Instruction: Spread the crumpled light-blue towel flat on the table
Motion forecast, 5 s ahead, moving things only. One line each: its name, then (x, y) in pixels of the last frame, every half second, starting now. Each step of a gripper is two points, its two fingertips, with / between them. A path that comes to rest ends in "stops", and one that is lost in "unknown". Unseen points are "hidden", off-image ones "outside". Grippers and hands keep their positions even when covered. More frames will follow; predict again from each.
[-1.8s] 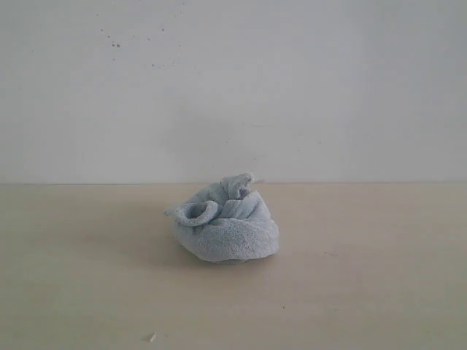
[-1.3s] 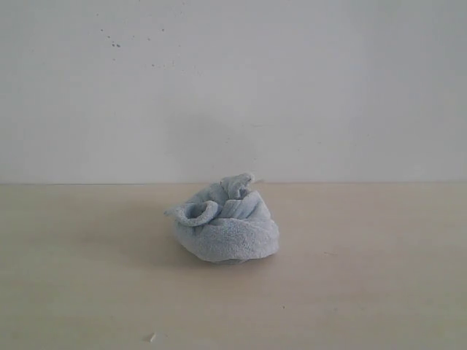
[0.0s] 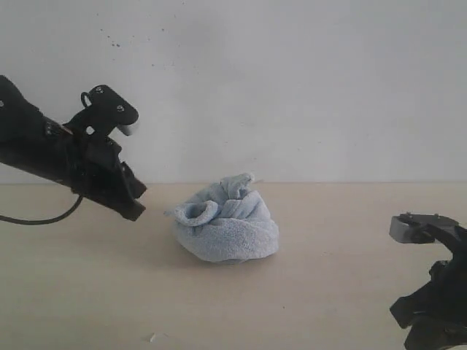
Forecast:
light-blue towel: (226, 222) (226, 222) (226, 222) (225, 222) (167, 151) (107, 215) (62, 268) (67, 272) (62, 269) (69, 259) (113, 231)
robot's left gripper: (143, 191)/(148, 197) (170, 204)/(199, 197) (169, 229)/(197, 218) (184, 217)/(187, 216) (200, 96)/(203, 95) (55, 134)/(57, 136) (21, 198)/(24, 201) (24, 194)/(26, 197) (24, 194)/(26, 197) (22, 197)/(24, 200) outside
robot's right gripper: outside (383, 333)/(383, 333) (382, 323)/(383, 323) (379, 324)/(380, 324) (344, 307)/(344, 307) (277, 321)/(279, 320) outside outside outside (83, 345)/(86, 346) (257, 211)/(258, 212)

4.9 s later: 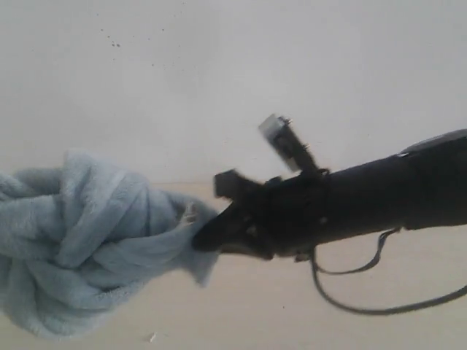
light-blue towel: (86, 242) (189, 199) (234, 196) (218, 242) (195, 287) (198, 290) (204, 276) (239, 230) (356, 169) (396, 211) (408, 289)
robot's left gripper: outside outside outside outside (7, 187)/(19, 187) (45, 182)/(55, 181) (45, 181)/(55, 182) (36, 185)/(46, 188) outside outside outside
robot's right gripper: (189, 242)/(190, 242) (401, 210)/(402, 211) outside outside (432, 190)/(466, 211) (305, 242)/(336, 249) (297, 263)/(306, 266) (426, 131)/(427, 130) outside (418, 93)/(419, 93) outside

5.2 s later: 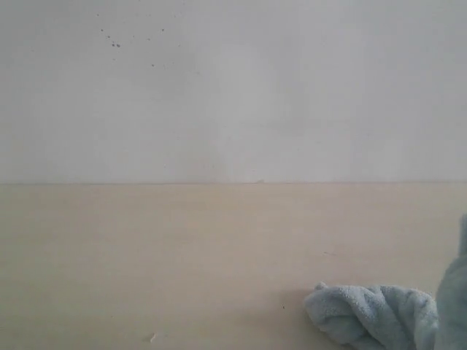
light-blue towel: (412, 321) (414, 323) (417, 318) (420, 314) stops
robot's left gripper: outside (119, 322)/(123, 335) (146, 308)/(159, 327) (205, 337)/outside outside outside outside outside outside outside outside

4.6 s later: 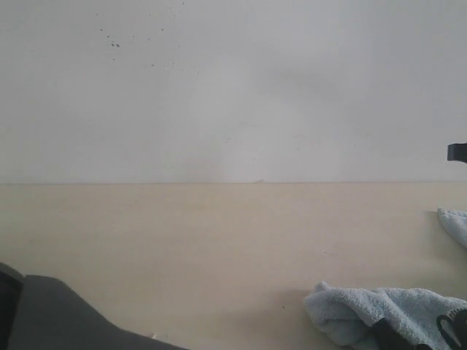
light-blue towel: (420, 314) (418, 312) (412, 305) (379, 312) (347, 321) (341, 319) (336, 317) (297, 247) (279, 230) (256, 230) (219, 278)
robot's left gripper: outside outside (448, 329)/(452, 333) (274, 303)/(276, 307) (230, 316)/(231, 321) (244, 317)/(245, 322) (210, 299)/(212, 303) (138, 244)/(140, 247) (105, 222)/(107, 224) (70, 209)/(73, 211) (76, 215)/(79, 216)
robot's right gripper: outside outside outside outside (403, 315)/(438, 324) outside (439, 341)/(440, 340) outside outside (465, 210)/outside (315, 255)/(336, 257)

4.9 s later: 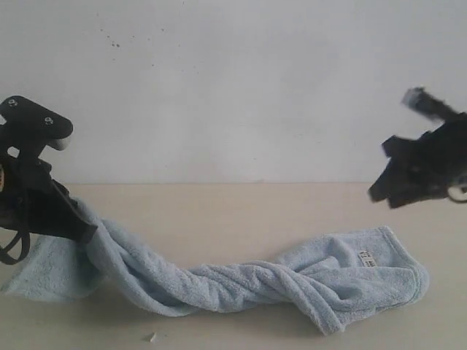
light-blue towel: (219, 279) (221, 274) (223, 270) (237, 248) (235, 255) (223, 276) (222, 277) (222, 277) (221, 277) (216, 284) (213, 289)
robot's left gripper: (76, 211)/(79, 213) (81, 209)/(84, 211) (81, 209)/(84, 211) (80, 211)/(83, 212) (80, 211)/(83, 212) (79, 218)/(81, 219) (81, 216)/(84, 218) (83, 214)/(85, 216) (82, 214)/(85, 216) (62, 196)/(117, 225) (80, 205)/(105, 227)
robot's right gripper: (368, 194)/(388, 200) (311, 323)/(333, 307) (315, 318)/(316, 318) (395, 173)/(395, 172) (360, 229)/(372, 217) (358, 219)/(383, 203) (370, 303)/(393, 286) (390, 279)/(416, 265) (373, 293)/(391, 289) (404, 265)/(405, 265) (405, 268)/(405, 268)

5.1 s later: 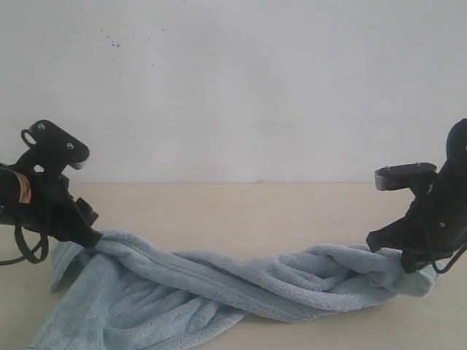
light-blue towel: (213, 289) (213, 289) (213, 289) (200, 282) (221, 252) (270, 273) (263, 310) (238, 311) (239, 313) stops
robot's left gripper: (76, 205)/(100, 224) (44, 237)/(83, 254) (65, 260)/(92, 275) (64, 242)/(67, 243) outside outside outside (54, 259)/(56, 262) (62, 259)/(64, 261) (63, 264)/(65, 266) (60, 269)/(63, 270)
robot's right gripper: (405, 268)/(405, 268) (399, 265)/(400, 265) (395, 265)/(396, 265) (396, 269)/(397, 269) (425, 170)/(425, 170) outside (428, 150)/(429, 150) (376, 194)/(388, 189) (407, 209)/(443, 189) outside/(461, 345) outside

